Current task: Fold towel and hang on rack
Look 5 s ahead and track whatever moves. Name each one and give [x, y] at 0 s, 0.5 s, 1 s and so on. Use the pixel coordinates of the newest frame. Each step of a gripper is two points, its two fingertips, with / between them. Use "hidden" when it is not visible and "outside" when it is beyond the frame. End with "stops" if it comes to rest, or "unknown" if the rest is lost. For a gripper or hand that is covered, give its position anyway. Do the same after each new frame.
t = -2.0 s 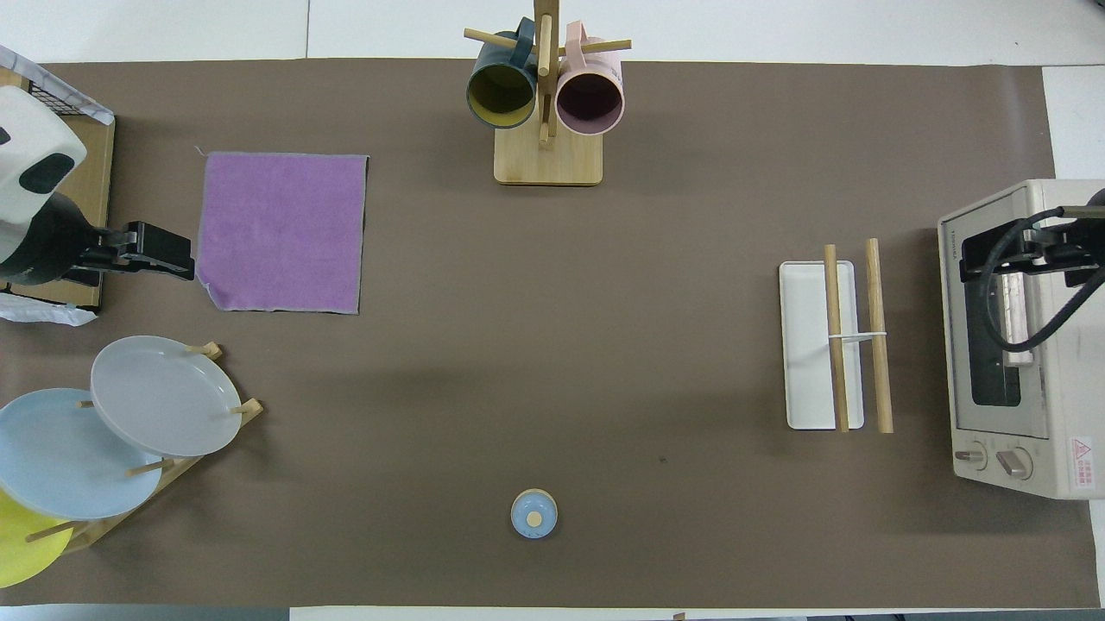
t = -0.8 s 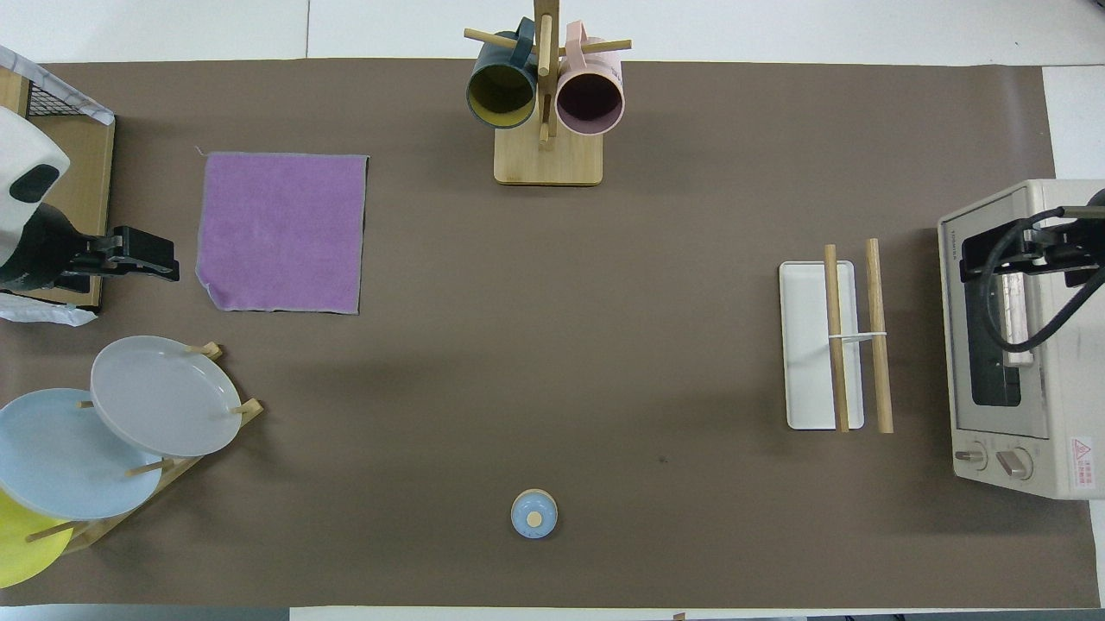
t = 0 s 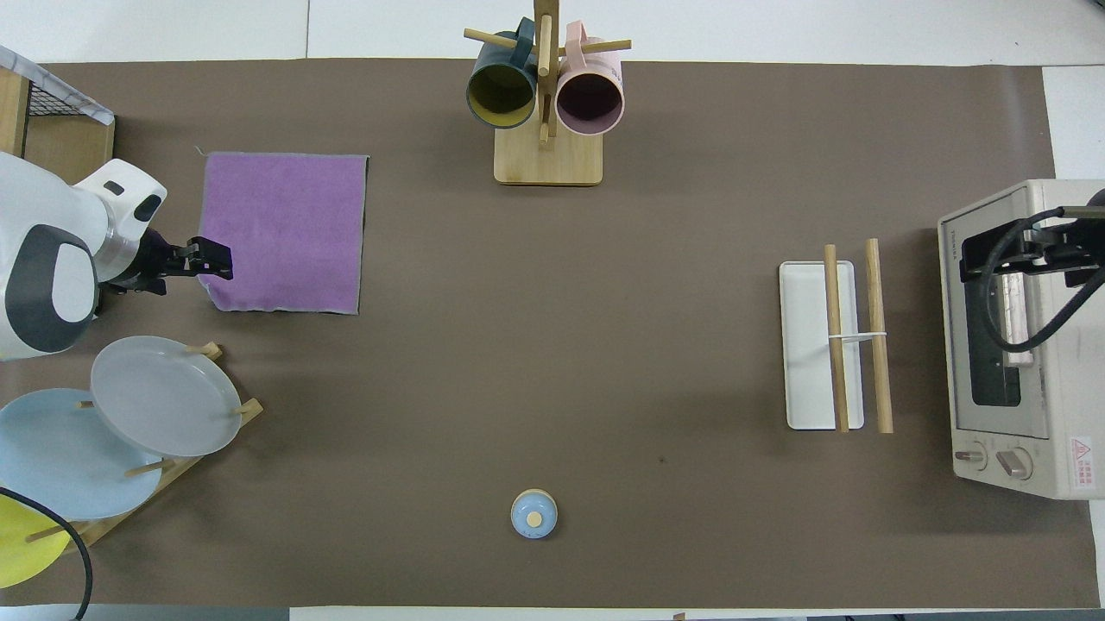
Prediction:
purple and grey towel: [283, 233] [283, 233] [283, 233] [283, 233] [283, 233] [293, 232] [324, 236] [341, 245] stops
robot's left gripper: [218, 271]/[156, 286] [219, 267]/[167, 286] [207, 272]/[175, 284] [194, 281]/[193, 281] [195, 276]/[194, 277] [218, 252]/[217, 252] [344, 276]/[343, 276] [356, 296]/[322, 297] [310, 273]/[253, 281] [327, 272]/[275, 282] [325, 271]/[286, 278]

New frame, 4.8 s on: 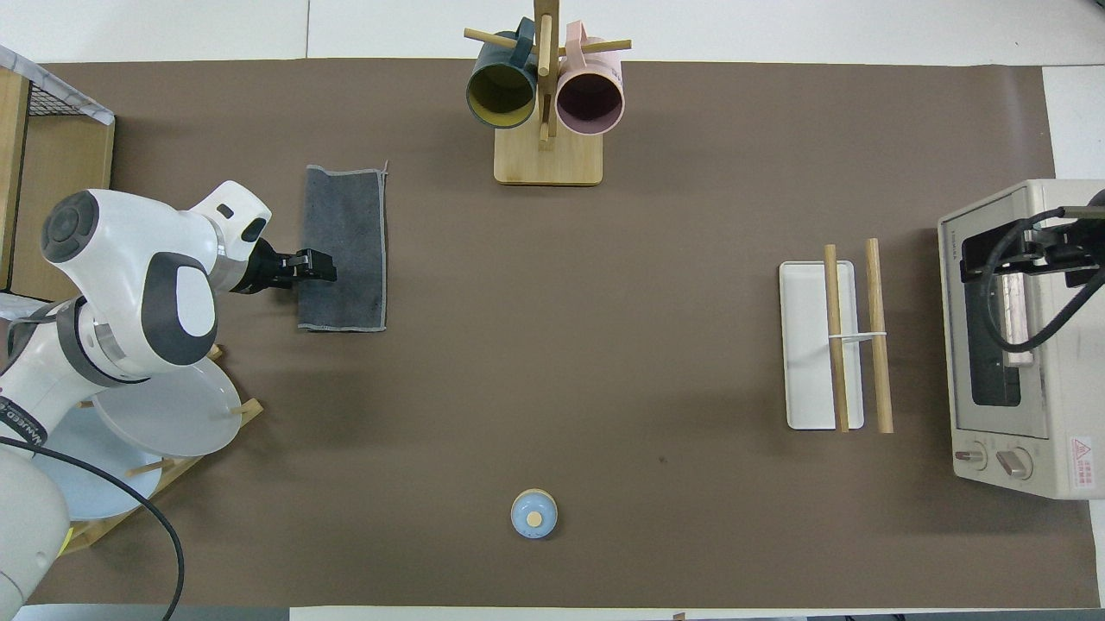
purple and grey towel: [342, 248] [342, 248] [344, 246] [333, 240] [361, 256] [431, 255] [498, 255] [519, 269] [513, 267] stops
robot's left gripper: [326, 270]/[283, 279] [318, 273]/[300, 276] [310, 271]/[309, 271] [306, 244]/[305, 244] [336, 228]/[335, 230] [418, 247]/[418, 248] [484, 225]/[485, 227] [497, 228]/[498, 230] stops
robot's right gripper: [1075, 272]/[974, 269] [1075, 272]/[974, 269] [1075, 272]/[974, 269] [1068, 287]/[971, 289] [1009, 302]/[924, 294] [908, 322]/[845, 269] [746, 314]/[718, 223] [615, 324]/[601, 229] [552, 316]/[547, 223] [544, 291]/[540, 197] [535, 255]/[535, 202]

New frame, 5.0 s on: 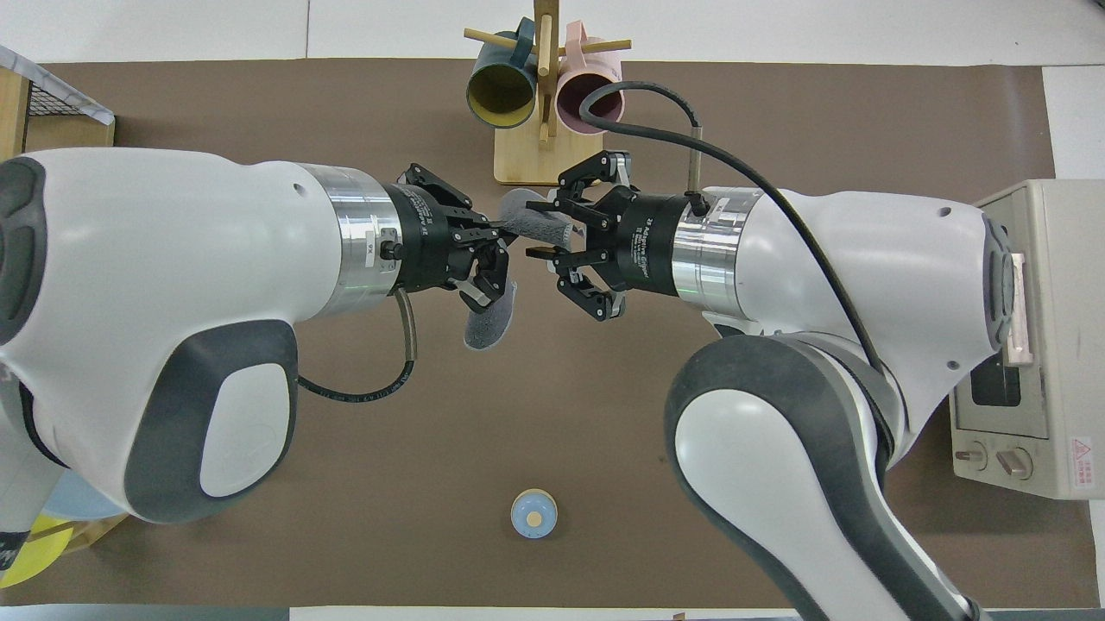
purple and grey towel: [513, 260] [511, 270] [554, 281] [659, 306] [753, 335] [791, 347] [859, 350] [878, 347] [881, 347] [877, 349] [850, 354]
robot's left gripper: [500, 229]/[501, 231] [506, 234]/[507, 235] [495, 213]/[536, 276] [477, 207]/[516, 295] [369, 194]/[381, 284] [247, 193]/[228, 277] [200, 212]/[153, 278] [162, 256]/[78, 288] [162, 281]/[69, 288] [169, 271]/[77, 275] [166, 268]/[74, 272]
robot's right gripper: [535, 251]/[534, 205] [536, 227]/[535, 225] [547, 256]/[546, 254] [665, 298]/[663, 297] [790, 330]/[789, 329] [823, 343]/[822, 342] [911, 337]/[909, 337] [937, 335]/[935, 335] [945, 336]/[943, 336] [953, 338]/[940, 339] [991, 330]/[925, 335]

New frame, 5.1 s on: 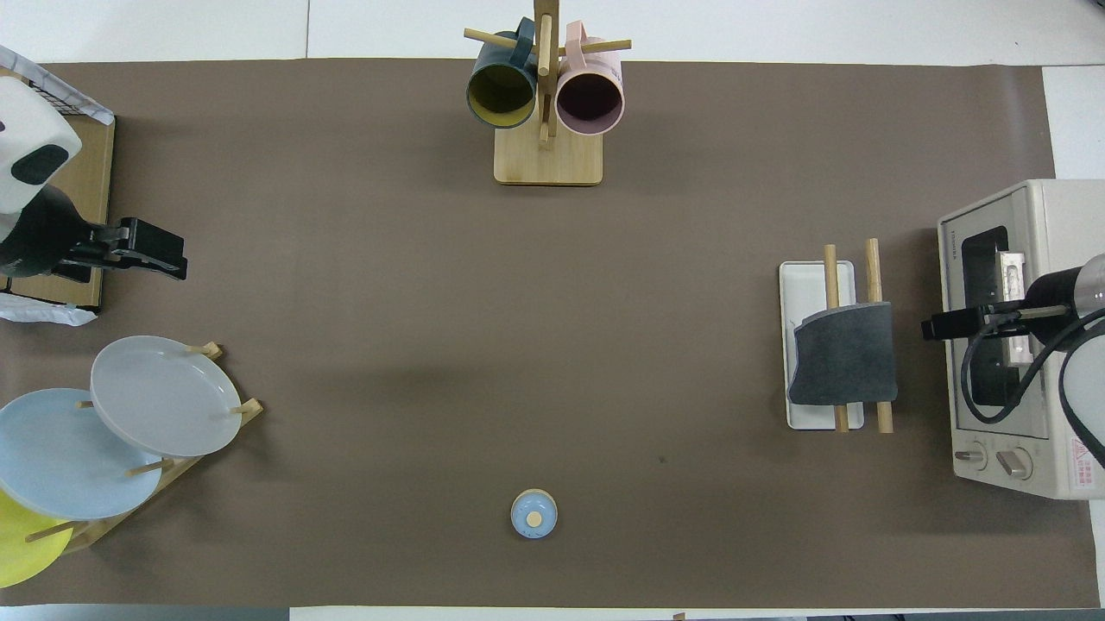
robot's right gripper: [1000, 322]/[930, 329] [1035, 276]/[952, 296] [1037, 262]/[951, 282] [1050, 264]/[962, 284] [1038, 266]/[949, 286] [1053, 269]/[961, 283] [1062, 269]/[969, 282] [1090, 278]/[993, 287] outside/[1011, 282] outside/[1008, 281] [1097, 276]/[999, 281]

